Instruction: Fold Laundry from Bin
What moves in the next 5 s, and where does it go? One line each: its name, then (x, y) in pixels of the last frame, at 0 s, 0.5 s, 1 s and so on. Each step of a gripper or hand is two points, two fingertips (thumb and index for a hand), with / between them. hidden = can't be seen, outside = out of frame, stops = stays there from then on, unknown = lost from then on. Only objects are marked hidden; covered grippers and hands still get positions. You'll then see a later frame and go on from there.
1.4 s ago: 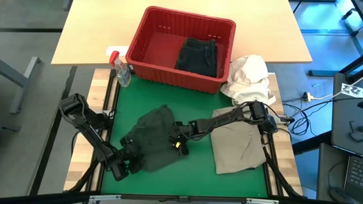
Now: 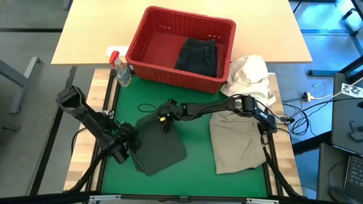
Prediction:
left gripper: (138, 132)/(140, 141) (139, 136)/(141, 144) (140, 140)/(142, 147) (141, 143)/(143, 150) (142, 147)/(144, 153) (144, 150)/(146, 156) (147, 144)/(149, 151) (148, 139)/(151, 146) (146, 133)/(149, 140) (142, 131)/(145, 137) (142, 130)/(145, 137)
right gripper: (157, 121)/(156, 117) (158, 129)/(156, 125) (158, 138)/(156, 133) (161, 142)/(160, 137) (169, 141)/(167, 137) (176, 140)/(174, 137) (175, 129)/(174, 125) (171, 126)/(171, 121) (168, 134)/(167, 129) (164, 134)/(164, 131) (160, 136)/(161, 132)

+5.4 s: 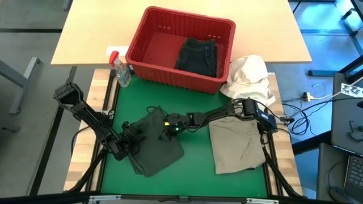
dark green folded garment: (154, 141) (160, 135) (166, 130) (171, 104) (175, 80) (182, 61) (190, 41) (198, 49) (199, 50) stops
left gripper: (142, 130)/(145, 137) (141, 134)/(143, 140) (140, 137)/(141, 144) (140, 137)/(142, 143) (141, 136)/(143, 142) stops
right gripper: (158, 138)/(159, 136) (162, 133)/(162, 131) (166, 127)/(166, 125) (166, 104)/(166, 102) (171, 75)/(171, 73) (180, 53)/(180, 51) (189, 31)/(189, 29) (198, 40)/(199, 37) (200, 43)/(200, 39) (201, 35)/(202, 32) (192, 48)/(192, 45)
human hand: outside outside outside outside outside outside (213, 160)/(223, 157) (220, 163)/(230, 157) (218, 168)/(231, 160) (217, 167)/(230, 160) (200, 162)/(212, 158)

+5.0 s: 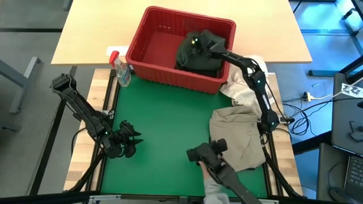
beige folded shorts: (237, 139) (237, 139) (237, 139) (237, 139) (237, 139) (222, 139) (207, 137) (192, 135) (180, 133) stops
left gripper: (142, 134)/(143, 140) (142, 134)/(143, 140) (143, 132)/(145, 139) (152, 129)/(154, 137) (161, 131)/(163, 139) (162, 133)/(164, 141) (165, 130)/(168, 138) (169, 127)/(172, 135) (173, 124)/(176, 132) (175, 126)/(178, 133) (177, 127)/(180, 135)
right gripper: (192, 48)/(192, 45) (187, 41)/(188, 38) (194, 57)/(194, 53) (213, 109)/(213, 103) (236, 143)/(234, 137) (223, 149)/(221, 143) (216, 140)/(216, 134) (213, 129)/(215, 123) (209, 121)/(213, 114) (203, 123)/(206, 118) (196, 125)/(200, 121)

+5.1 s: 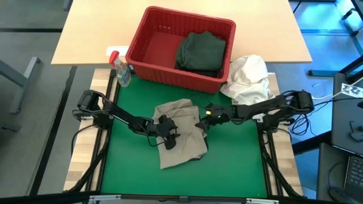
beige folded shorts: (180, 133) (180, 133) (180, 133) (180, 133) (181, 128) (181, 123) (181, 113) (179, 80) (188, 42) (192, 34) (194, 41)
left gripper: (178, 127)/(180, 135) (178, 127)/(180, 135) (178, 127)/(180, 135) (178, 127)/(180, 135) (171, 122)/(174, 130) (165, 117)/(167, 126) (159, 113)/(161, 121) (158, 111)/(160, 120) (158, 111)/(161, 119) (158, 108)/(161, 117) (158, 108)/(161, 116)
right gripper: (195, 125)/(199, 122) (193, 127)/(197, 126) (191, 127)/(194, 126) (185, 129)/(187, 128) (186, 124)/(187, 122) (187, 118)/(188, 117) (187, 109)/(188, 107) (186, 80)/(187, 78) (196, 43)/(197, 41) (195, 36)/(196, 35) (198, 40)/(199, 39)

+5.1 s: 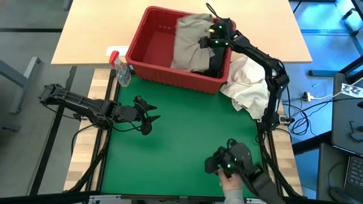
beige folded shorts: (194, 44) (196, 48) (196, 47) (196, 49) stops
left gripper: (158, 108)/(161, 116) (158, 108)/(161, 116) (158, 108)/(161, 116) (158, 108)/(161, 116) (158, 108)/(161, 116) (158, 108)/(161, 116) (154, 104)/(155, 110) (146, 103)/(146, 105) (142, 102)/(142, 104) (144, 105)/(144, 107) (143, 107)/(143, 108)
right gripper: (199, 42)/(200, 40) (201, 45)/(203, 43) (206, 39)/(209, 35) (201, 36)/(204, 33) (195, 50)/(198, 47) (193, 43)/(196, 39) (183, 66)/(187, 60) (186, 91)/(188, 89) (198, 100)/(198, 98) (213, 105)/(213, 104) (224, 107)/(224, 106)
human hand: (220, 171)/(230, 165) (222, 169)/(237, 162) (224, 171)/(241, 165) (218, 173)/(234, 166) (213, 167)/(225, 163) (211, 176)/(224, 172) outside outside outside outside outside

